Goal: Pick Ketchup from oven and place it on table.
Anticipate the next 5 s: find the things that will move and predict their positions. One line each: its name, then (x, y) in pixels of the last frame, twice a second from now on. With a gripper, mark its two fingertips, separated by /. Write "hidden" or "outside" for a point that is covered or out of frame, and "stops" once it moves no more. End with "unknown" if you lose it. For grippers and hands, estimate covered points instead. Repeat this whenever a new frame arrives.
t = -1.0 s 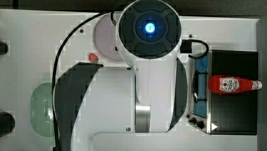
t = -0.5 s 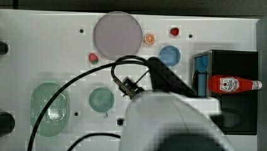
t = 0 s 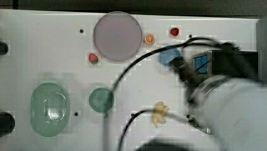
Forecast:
red ketchup bottle: hidden (233, 85) (233, 85) (233, 85) (233, 82) (233, 87) (231, 79) hidden hidden hidden (143, 83)
gripper: (200, 98)/(179, 69) (231, 97)/(222, 72) (247, 95)/(244, 73) (241, 95)/(240, 73) (233, 91)/(233, 74) (235, 94)/(233, 78) (240, 88)/(233, 72) (201, 56)/(185, 43) (144, 66)/(128, 58) (140, 78)/(126, 72) (147, 90)/(135, 83)

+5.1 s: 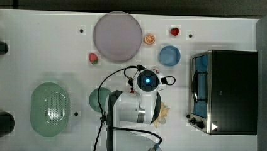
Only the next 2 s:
gripper: (148, 93)/(137, 86) (150, 90)/(135, 81) (157, 78)/(140, 63) (177, 78)/(154, 54) (180, 77)/(157, 50)

